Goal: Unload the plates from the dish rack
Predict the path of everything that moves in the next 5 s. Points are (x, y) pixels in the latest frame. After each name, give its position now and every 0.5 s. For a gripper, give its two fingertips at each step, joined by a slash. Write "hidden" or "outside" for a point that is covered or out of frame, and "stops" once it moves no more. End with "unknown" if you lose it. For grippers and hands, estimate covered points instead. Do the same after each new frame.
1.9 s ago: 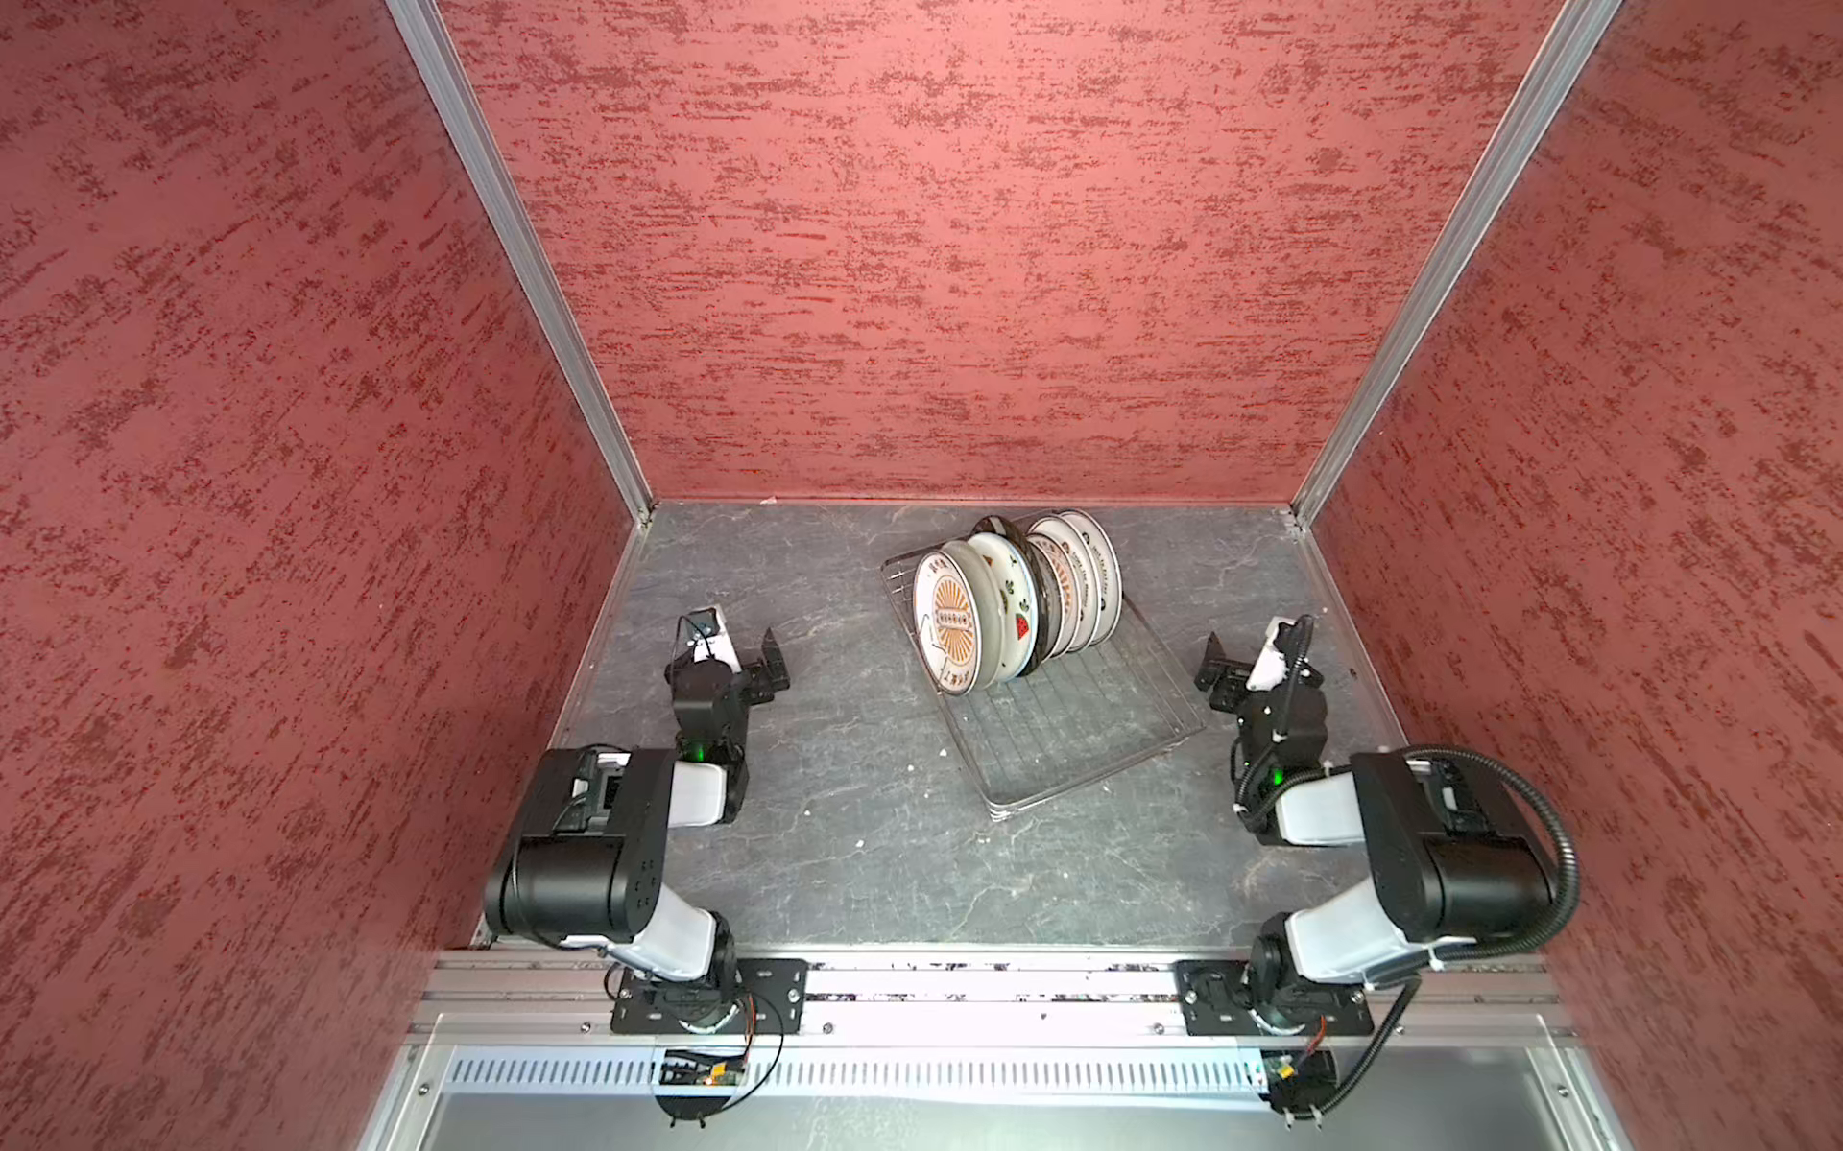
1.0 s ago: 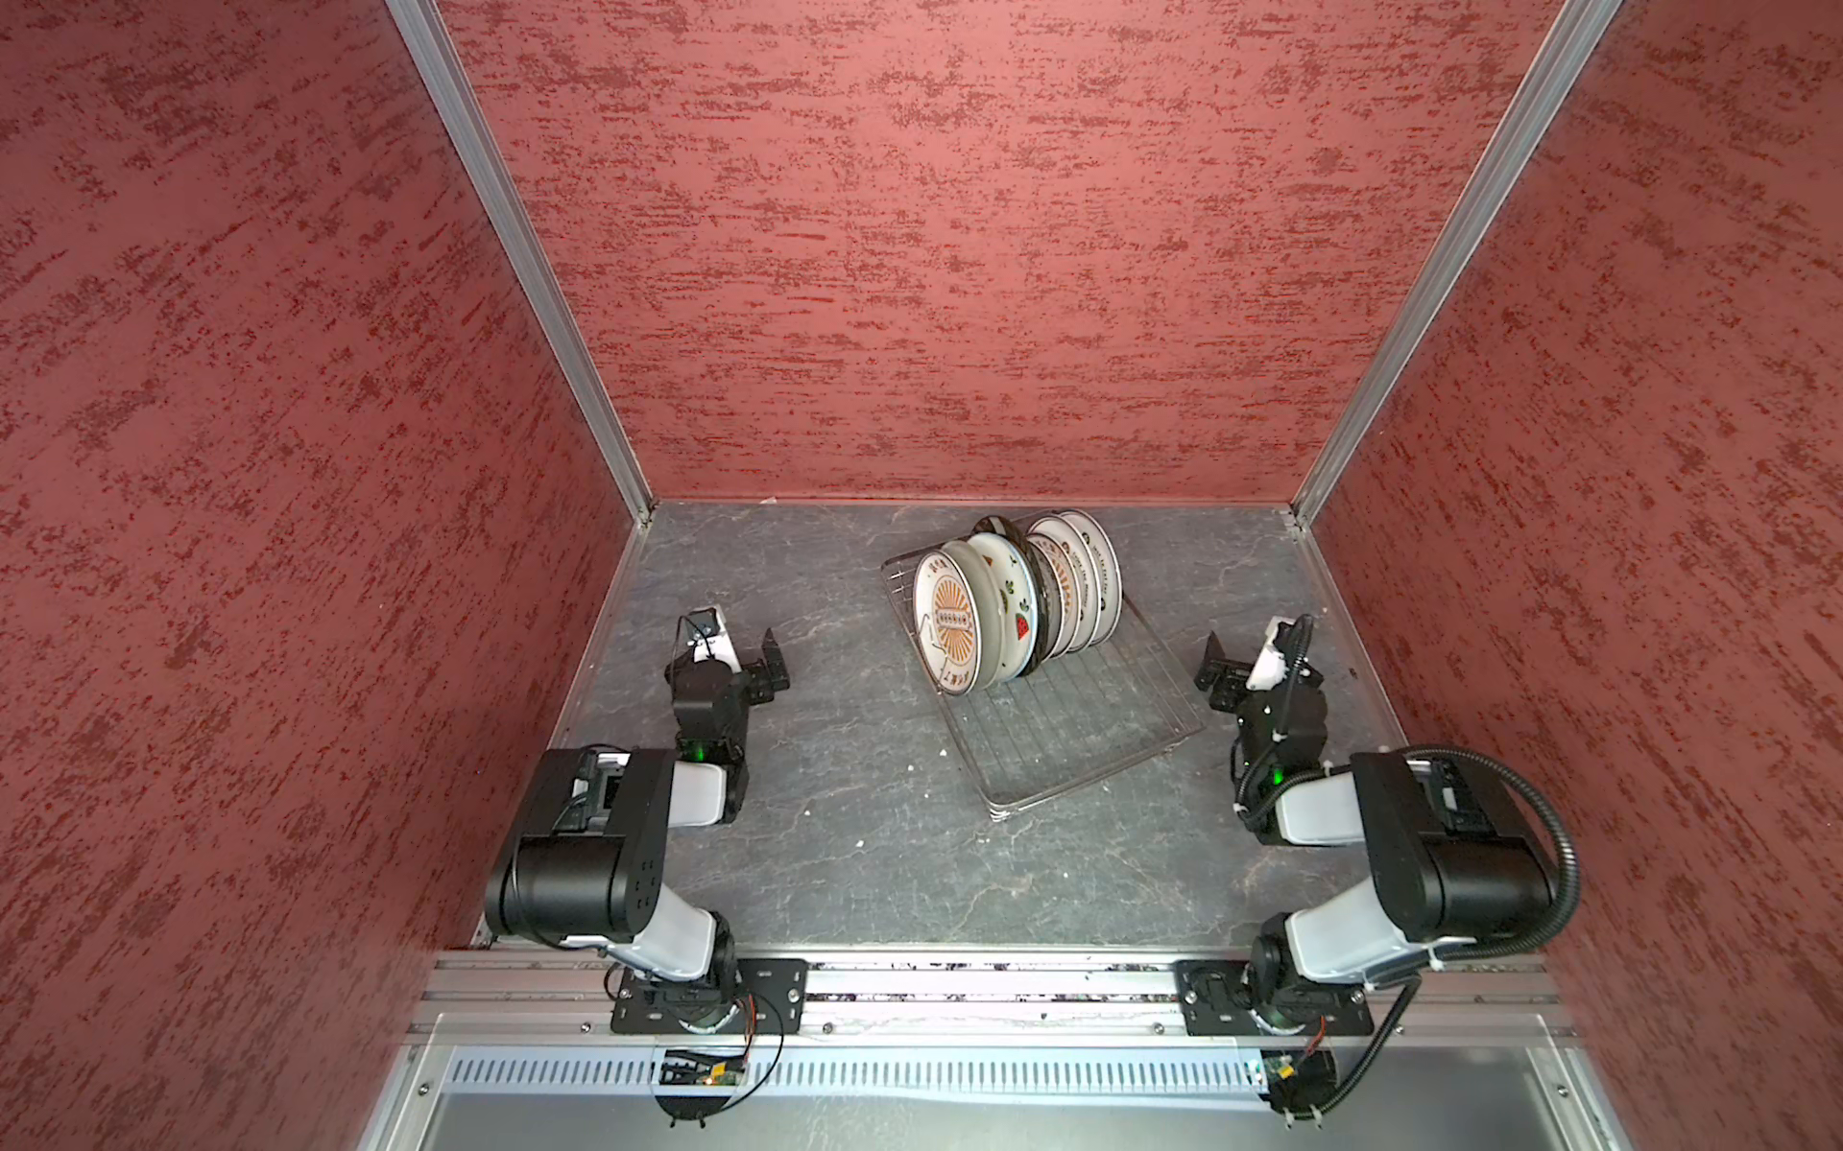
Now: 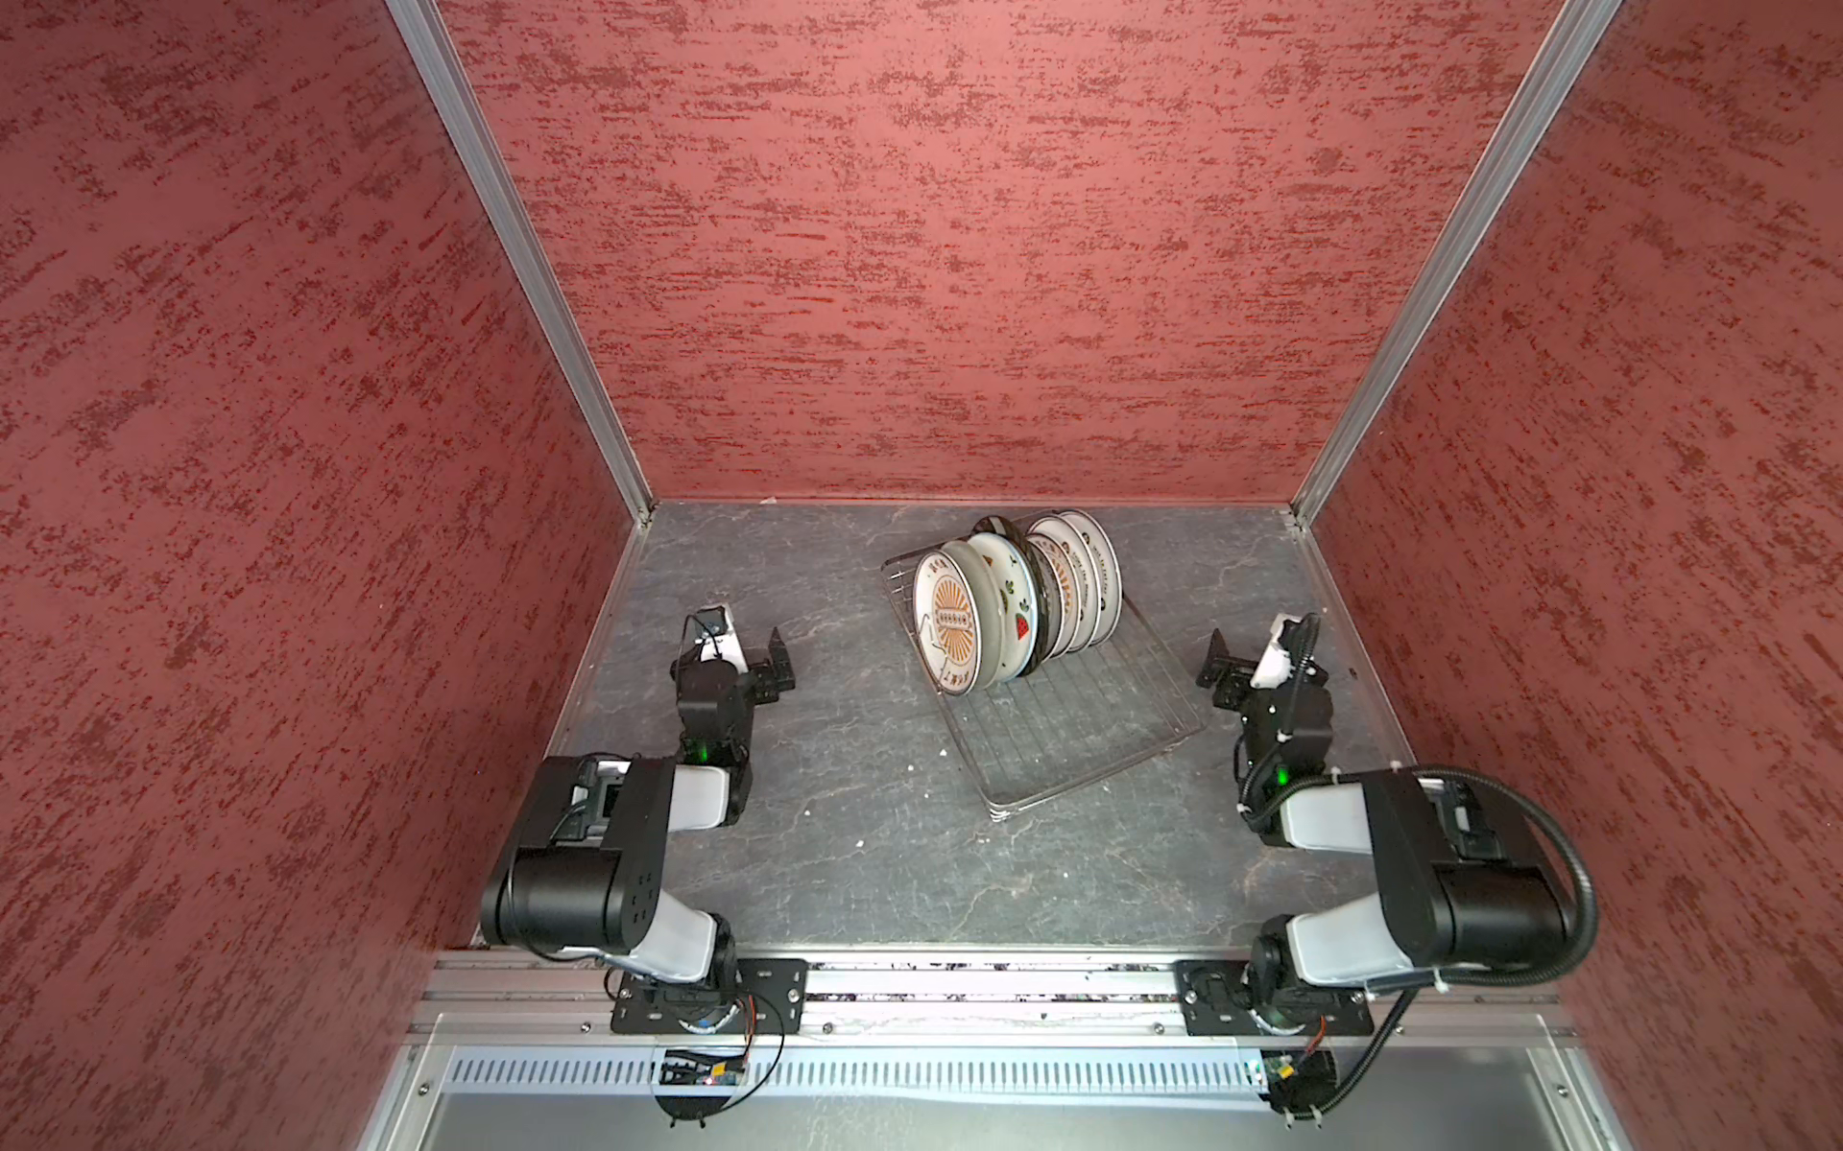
cream plate with dark striped rim: (1017, 590) (1017, 590) (1017, 590) (1017, 590) (1017, 590) (1017, 590) (1017, 590) (1017, 590) (1017, 589) (1025, 574) (1053, 533)
robot's left gripper: (706, 641)/(775, 631) (698, 603)/(771, 591) (744, 624)/(783, 607) (842, 600)/(887, 595) (879, 607)/(927, 605) (893, 613)/(943, 611) (896, 604)/(947, 599) (898, 610)/(951, 605) (892, 608)/(945, 600) (898, 612)/(950, 606) (908, 609)/(959, 609)
robot's right gripper: (1214, 632)/(1285, 646) (1256, 598)/(1321, 625) (1247, 587)/(1291, 608) (1148, 511)/(1190, 525) (1042, 511)/(1086, 509) (1026, 529)/(1048, 525) (1021, 543)/(1033, 540) (1024, 541)/(1030, 540) (1024, 539)/(1028, 538) (1034, 528)/(1039, 526) (1086, 500)/(1092, 499)

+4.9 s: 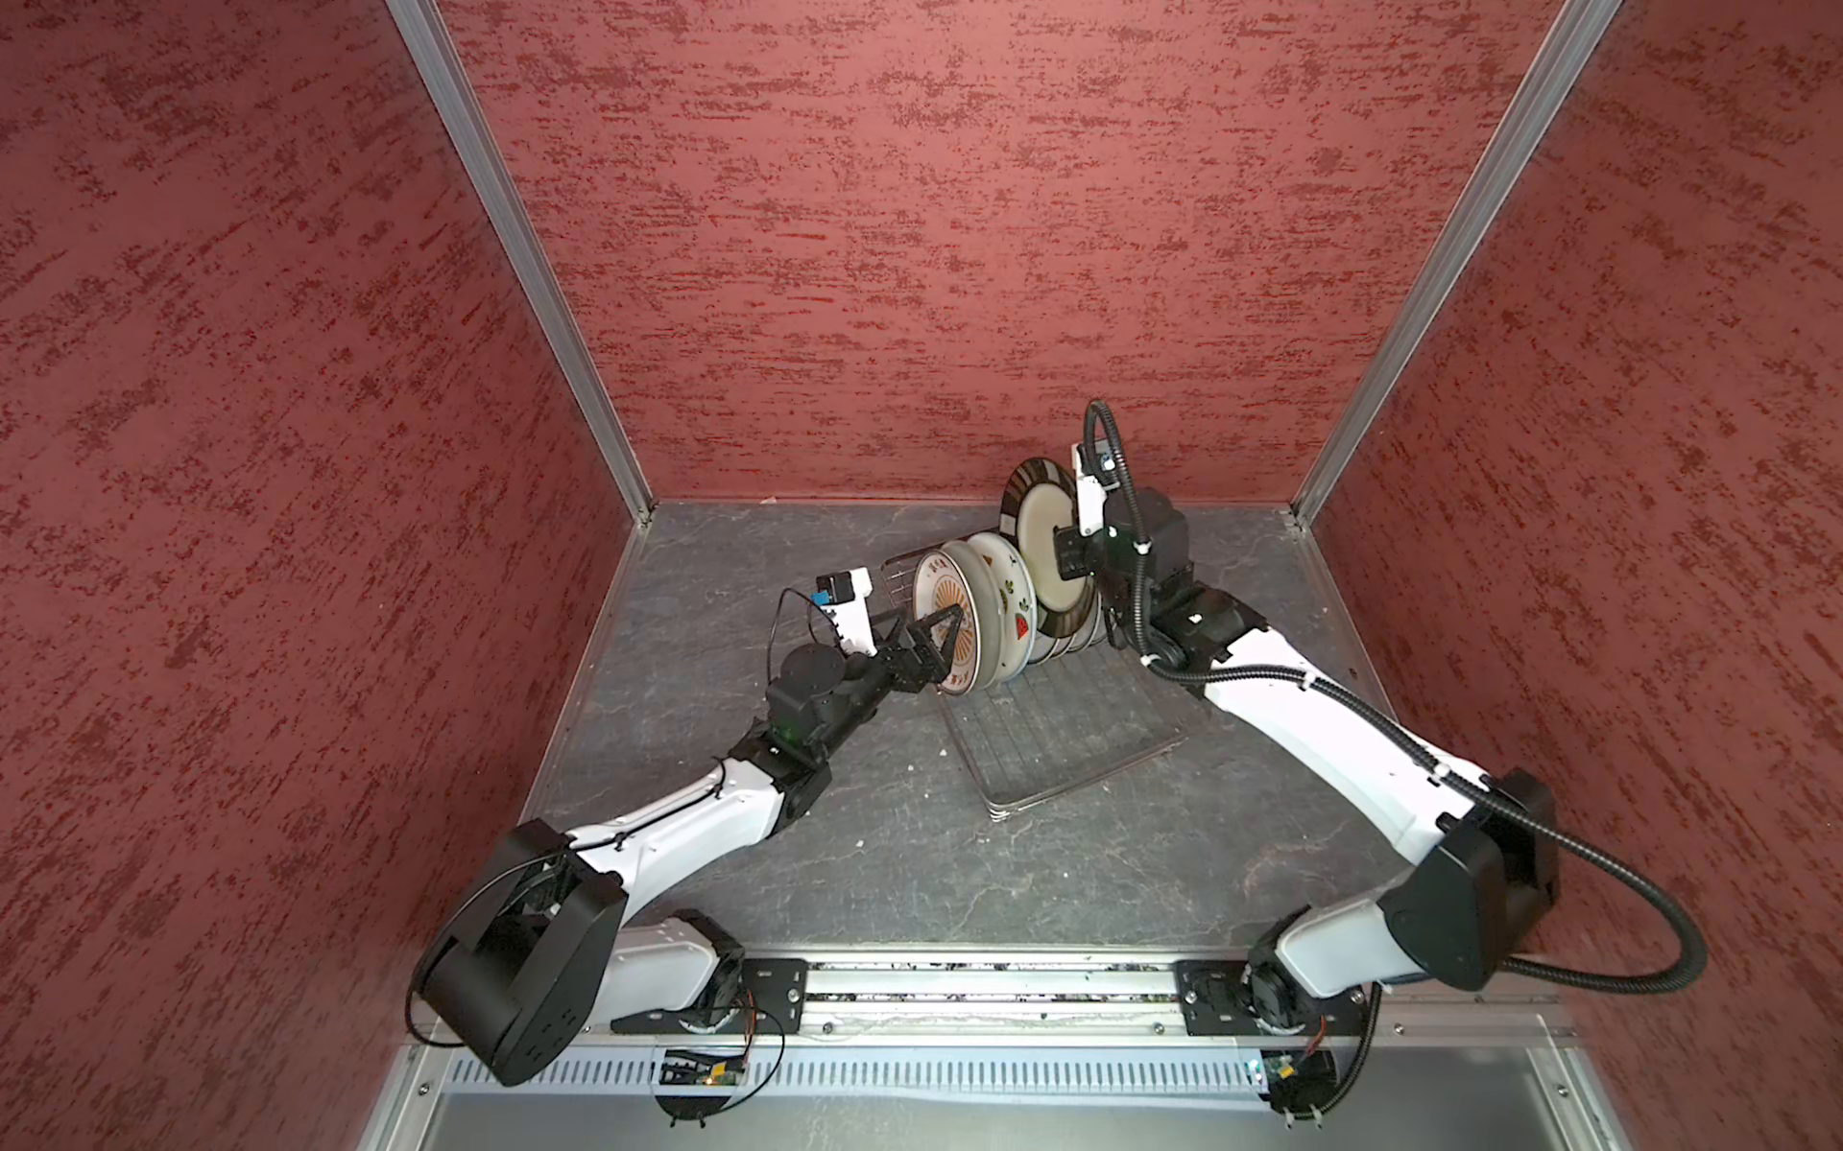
cream plate with dark striped rim: (1048, 535) (1074, 525) (1099, 515) (1091, 529) (1045, 556) (1027, 554) (1018, 555) (999, 554) (980, 553) (927, 561) (856, 573)
robot's left gripper: (908, 609)/(959, 609) (911, 604)/(964, 607) (910, 591)/(957, 597) (911, 595)/(941, 597) (946, 584)/(972, 578) (962, 581)/(972, 574) (971, 581)/(974, 578) (966, 581)/(967, 578) (927, 572)/(928, 570) (879, 585)/(880, 583) (816, 607)/(817, 604)
robot's right gripper: (1075, 498)/(1080, 497) (1124, 491)/(1130, 490) (1172, 471)/(1177, 471) (1163, 506)/(1167, 508) (1121, 523)/(1123, 526) (1104, 529)/(1106, 531) (1097, 527)/(1099, 530) (1079, 516)/(1092, 529) (1062, 511)/(1083, 514) (1076, 529)/(1121, 514) (1015, 577)/(1079, 546)

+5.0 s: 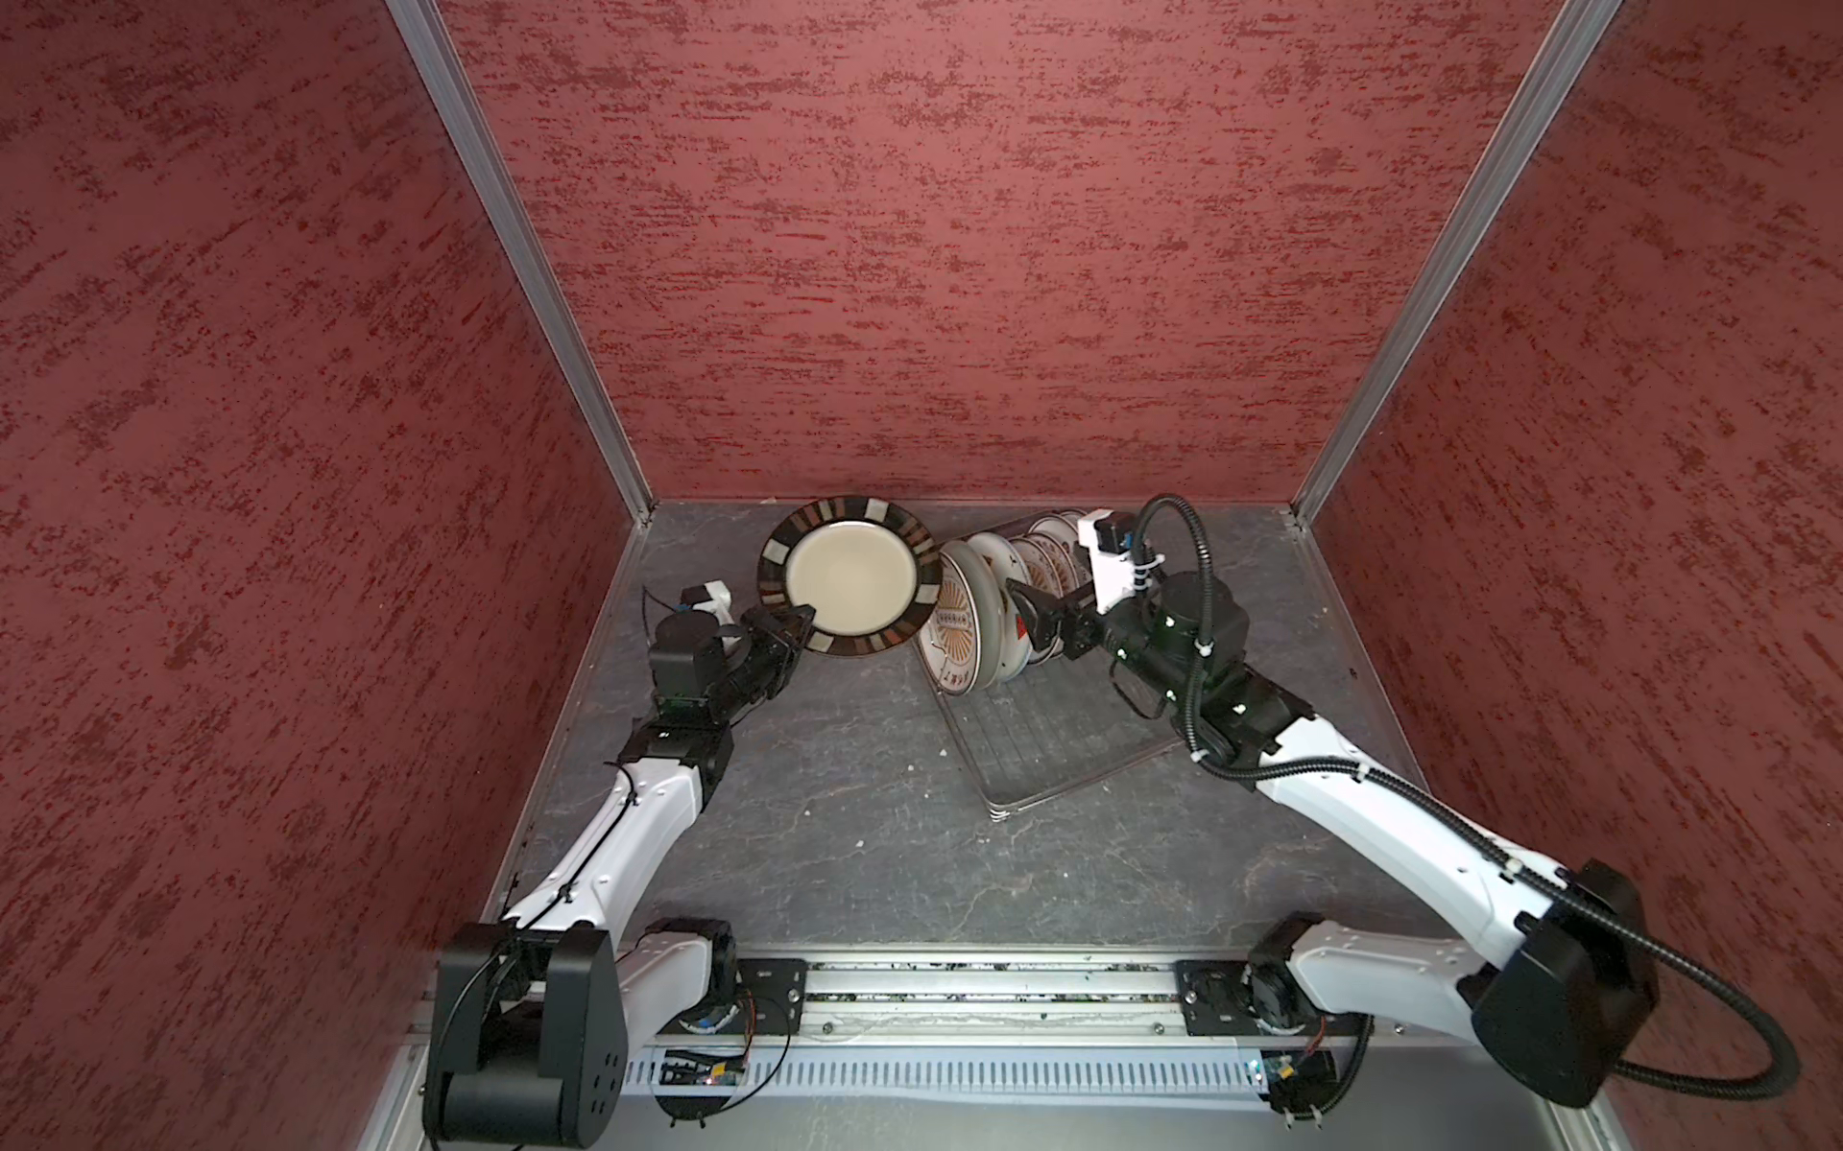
cream plate with dark striped rim: (849, 575) (787, 597) (758, 626) stops
robot's left gripper: (810, 611)/(811, 608) (755, 641)/(756, 637) (734, 668)/(734, 663) (731, 680)/(732, 675) (729, 662)/(730, 658) (724, 667)/(726, 655) (721, 672)/(725, 648) (710, 681)/(720, 639) (699, 688)/(712, 633) (706, 696)/(733, 639) (783, 691)/(834, 676)
robot's right gripper: (1011, 581)/(1074, 547) (912, 680)/(954, 609) (863, 667)/(903, 604) (855, 693)/(888, 636) (853, 704)/(884, 646) (849, 713)/(877, 653) (848, 713)/(877, 651) (850, 709)/(882, 647) (874, 700)/(912, 635) (940, 651)/(995, 612) (988, 641)/(1040, 619)

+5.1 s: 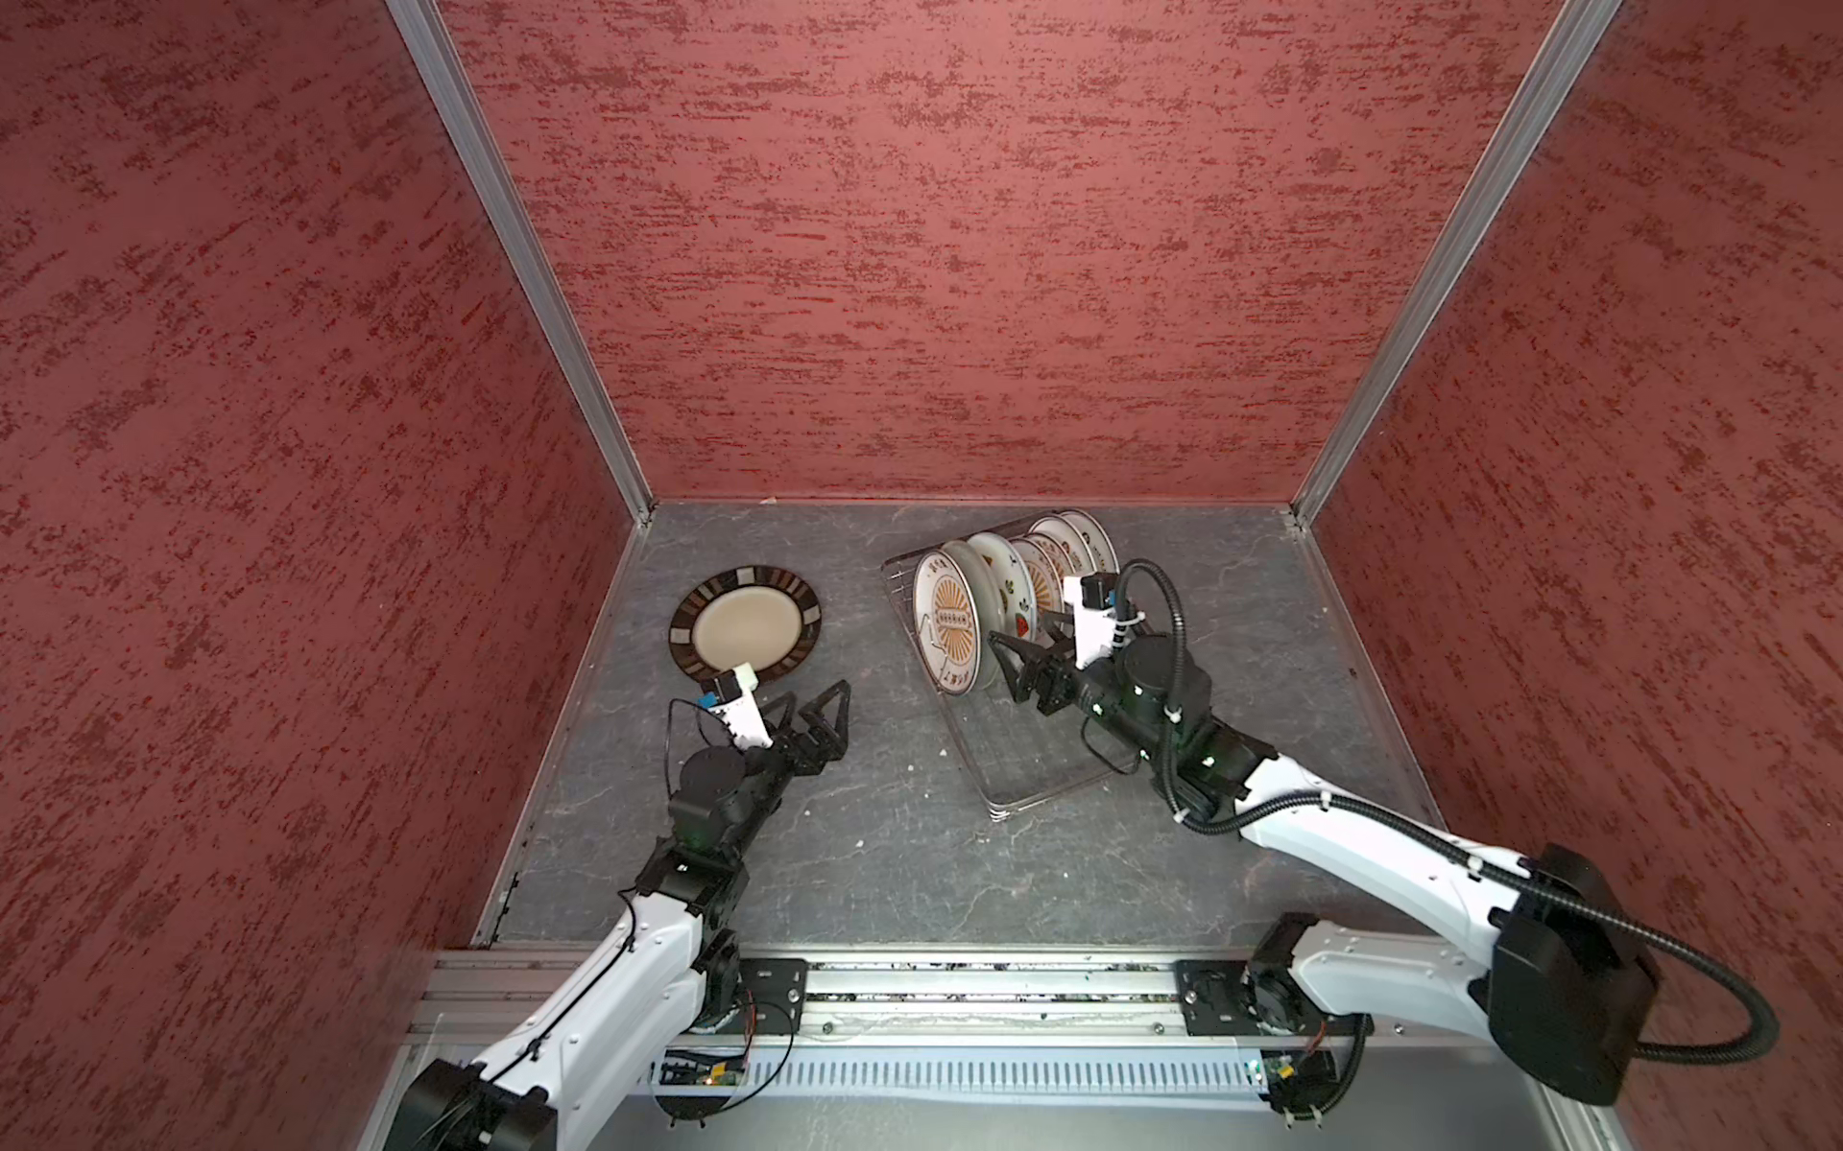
plain white plate: (971, 613) (971, 613) (971, 613) (971, 613) (971, 613) (971, 611) (968, 607) (965, 599) (973, 570) (1002, 575) (1040, 599)
robot's left gripper: (796, 693)/(846, 685) (871, 709)/(908, 731) (869, 714)/(906, 735) (871, 717)/(910, 737) (867, 719)/(908, 739) stops
robot's right gripper: (988, 639)/(1036, 619) (988, 623)/(1013, 617) (994, 626)/(1015, 623) (988, 628)/(1005, 626) (986, 618)/(999, 617) (992, 616)/(1001, 616) (987, 607)/(996, 605) (984, 600)/(993, 598) (999, 573)/(1009, 571) (1032, 571)/(1042, 570) (1089, 581)/(1098, 580)

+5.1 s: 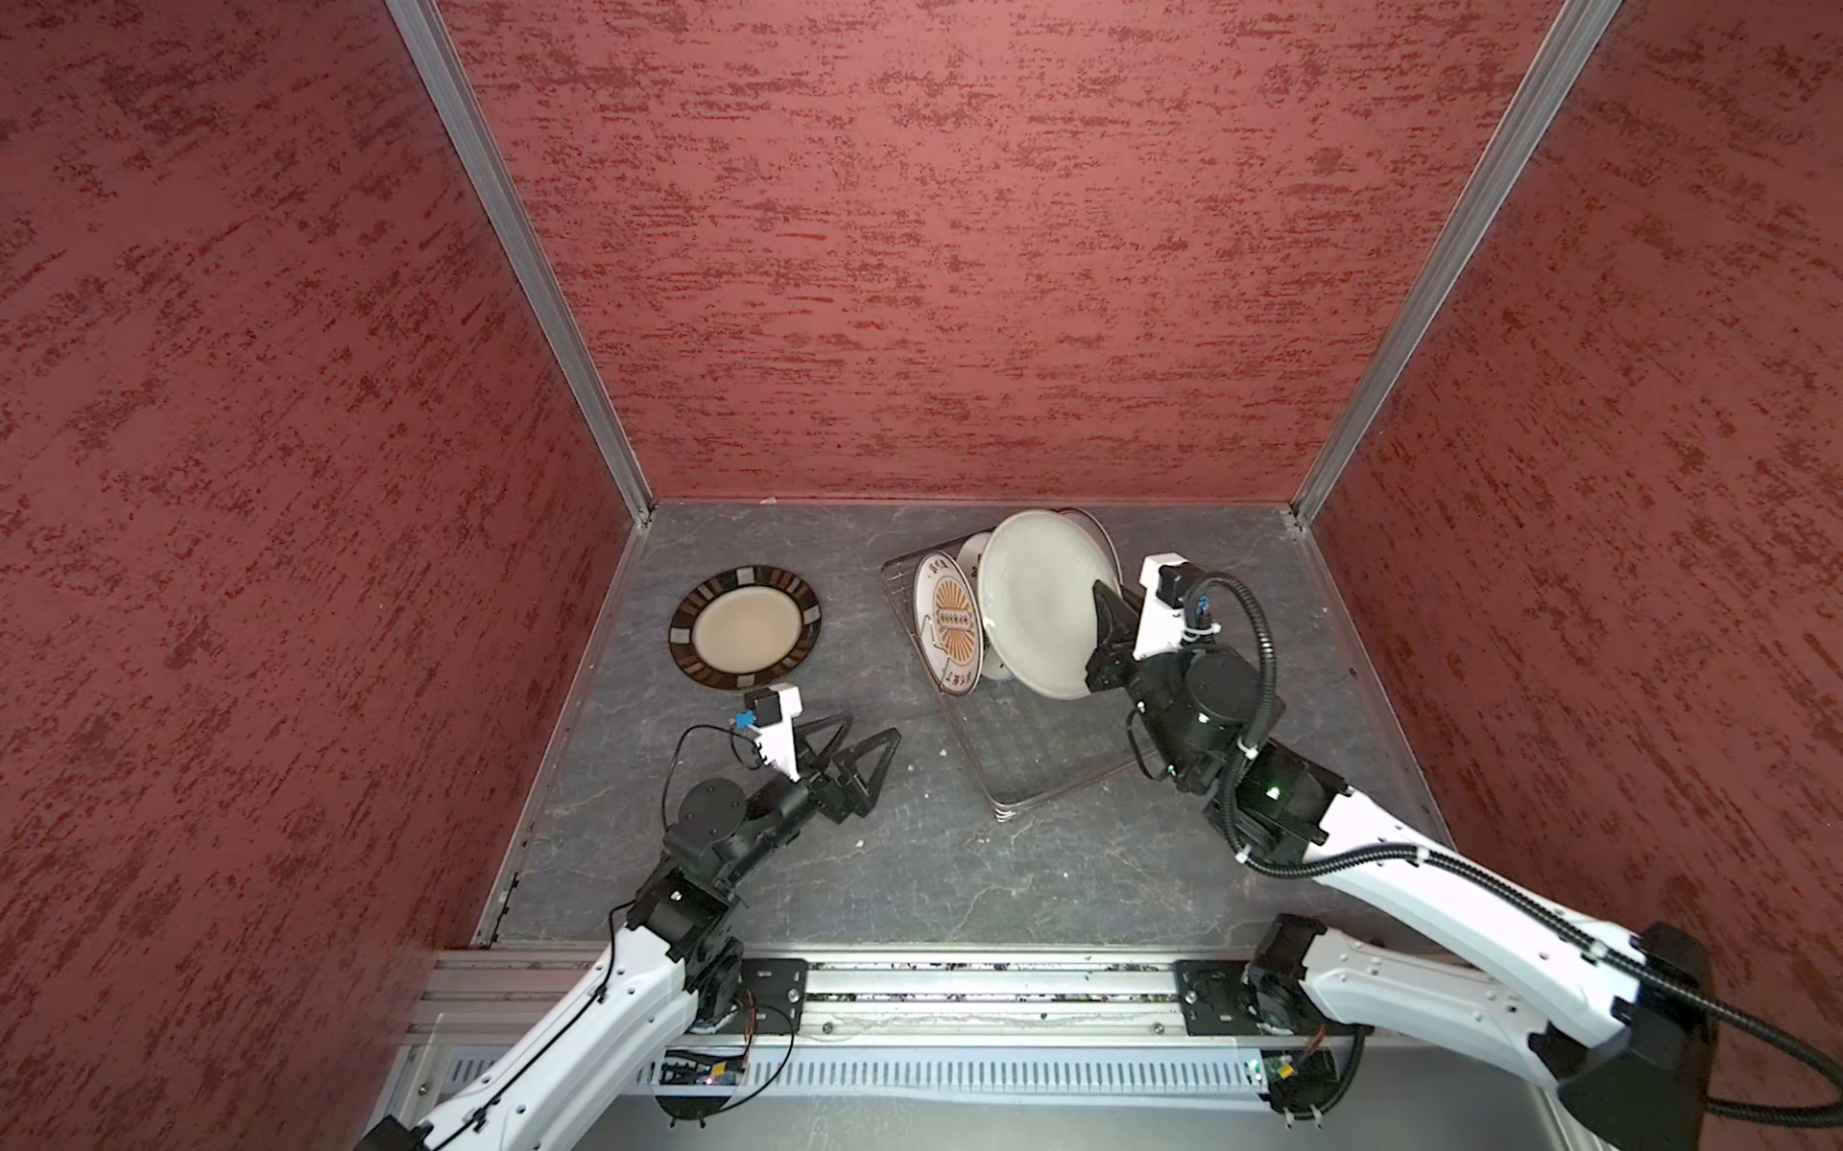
plain white plate: (1048, 604) (994, 633) (927, 693) (912, 696) (915, 691) (911, 691) (914, 699) (916, 705) (901, 705) (868, 676) (825, 661)
robot's left gripper: (855, 716)/(898, 735) (873, 719)/(910, 738) (849, 706)/(874, 724) (854, 718)/(860, 720) (862, 728)/(866, 728) (865, 729)/(867, 729) (866, 733)/(868, 733) (866, 738)/(868, 738) (854, 741)/(856, 740) (830, 719)/(832, 718) (792, 687)/(794, 684)
robot's right gripper: (1092, 587)/(1100, 585) (1048, 606)/(1055, 603) (975, 651)/(980, 648) (961, 649)/(964, 647) (960, 645)/(963, 644) (957, 643)/(960, 641) (951, 641)/(961, 636) (950, 633)/(984, 615) (985, 647)/(1025, 621) (983, 630)/(1028, 601) (918, 672)/(960, 626)

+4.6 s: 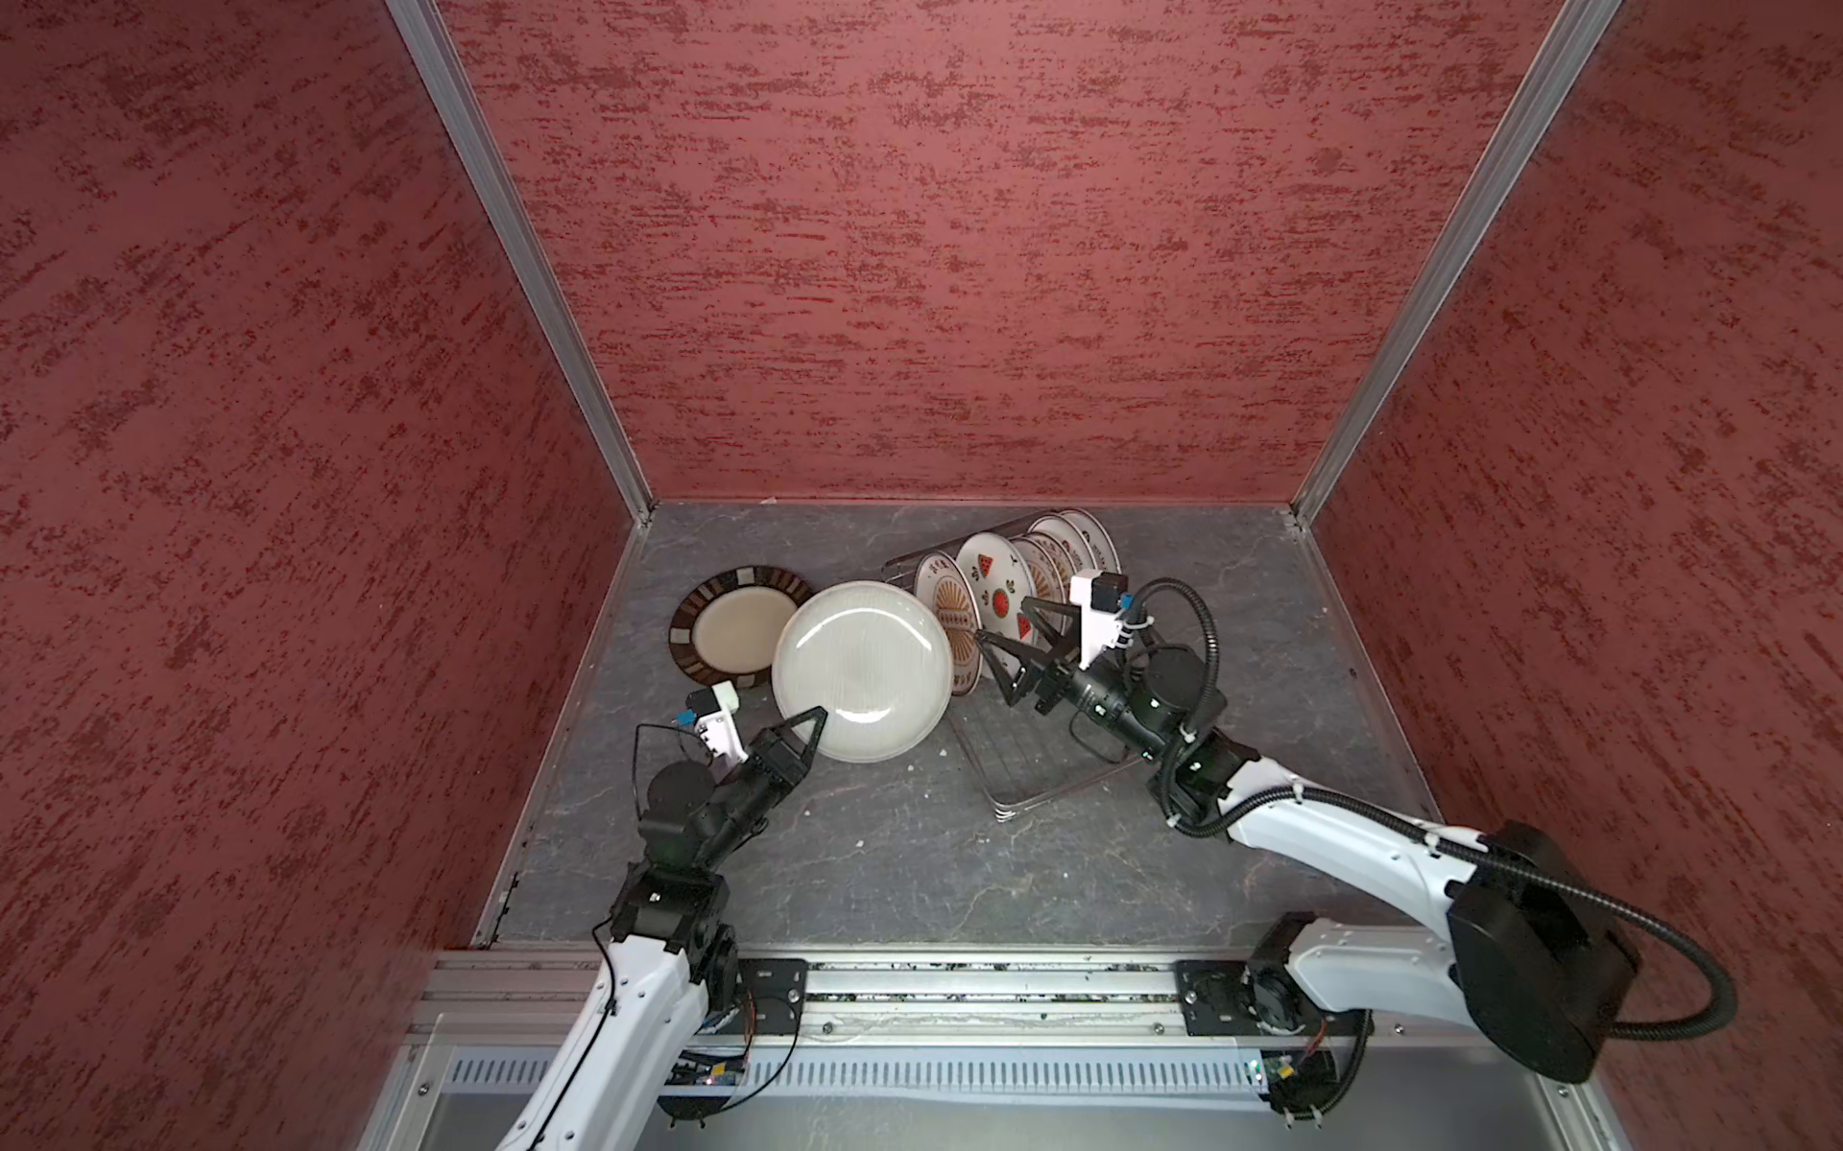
plain white plate: (861, 670) (816, 659) (771, 647) (726, 636) (727, 636) (728, 636) (737, 631) stops
robot's left gripper: (822, 713)/(824, 711) (783, 679)/(784, 676) (734, 679)/(735, 674) (711, 687)/(712, 682) (711, 692)/(712, 686) (713, 679)/(715, 674) (722, 675)/(724, 669) (728, 661)/(728, 655) (723, 674)/(725, 654) (712, 678)/(714, 656) (703, 681)/(705, 657)
robot's right gripper: (977, 634)/(1021, 603) (912, 680)/(954, 632) (849, 714)/(889, 655) (811, 703)/(856, 649) (797, 714)/(840, 661) (798, 720)/(840, 667) (804, 712)/(849, 660) stops

